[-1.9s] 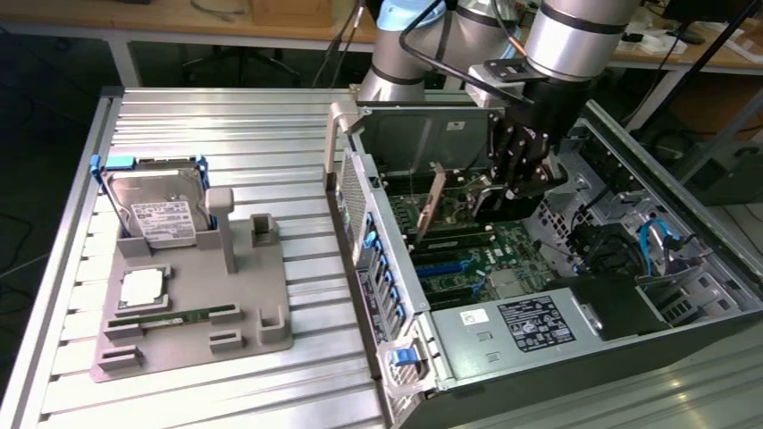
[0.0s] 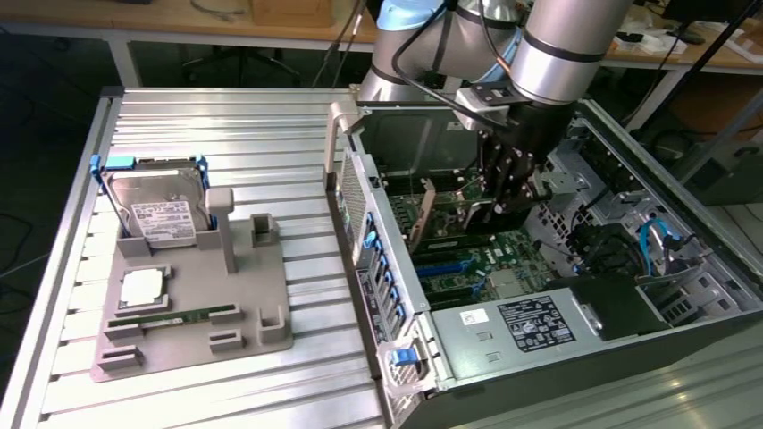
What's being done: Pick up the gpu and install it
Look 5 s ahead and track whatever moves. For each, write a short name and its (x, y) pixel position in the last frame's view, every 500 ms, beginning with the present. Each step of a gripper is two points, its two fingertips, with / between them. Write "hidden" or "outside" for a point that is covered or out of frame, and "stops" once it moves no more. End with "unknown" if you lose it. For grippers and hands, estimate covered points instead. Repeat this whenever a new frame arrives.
black graphics card: (472, 216) (469, 221) (466, 226) (463, 230) (462, 232) stops
gripper: (486, 209)/(492, 218) (483, 212)/(489, 221) (479, 218)/(485, 227) (476, 223)/(481, 232) stops

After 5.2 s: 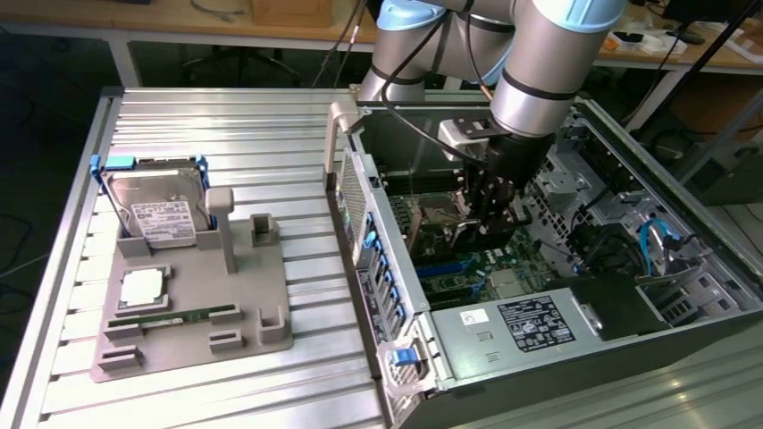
black graphics card: (459, 236) (456, 238) (452, 241) (448, 244) stops
gripper: (473, 228)/(478, 237) (471, 228)/(477, 237) (462, 233)/(467, 243) (459, 237)/(464, 247) (456, 238)/(461, 248) stops

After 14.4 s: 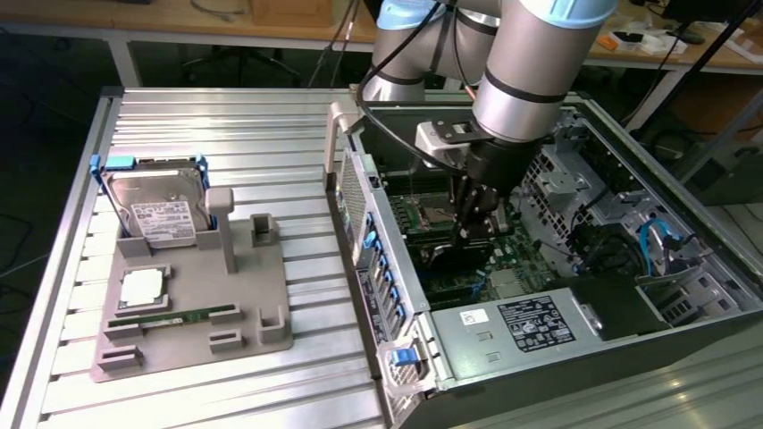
gripper: (459, 240)/(459, 241) (459, 241)/(459, 241) (459, 241)/(459, 241) (459, 241)/(459, 241) (458, 243)/(458, 243) (456, 247)/(456, 247) (454, 249)/(455, 249) (453, 242)/(453, 243) (447, 241)/(447, 242) (438, 240)/(438, 240) (422, 239)/(422, 240)

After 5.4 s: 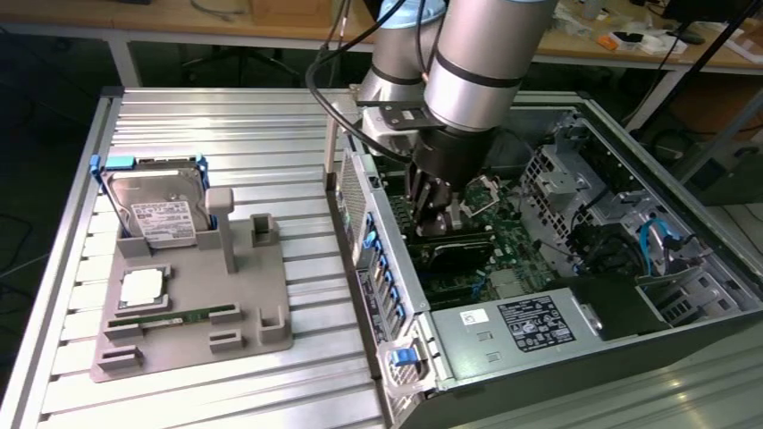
gripper: (416, 240)/(416, 240) (409, 237)/(409, 238) (398, 236)/(398, 236) (394, 235)/(394, 235) (394, 232)/(394, 232) (394, 231)/(394, 232) (391, 233)/(392, 233) (389, 234)/(389, 234) (387, 236)/(387, 236) (390, 237)/(390, 238) (405, 235)/(405, 235)

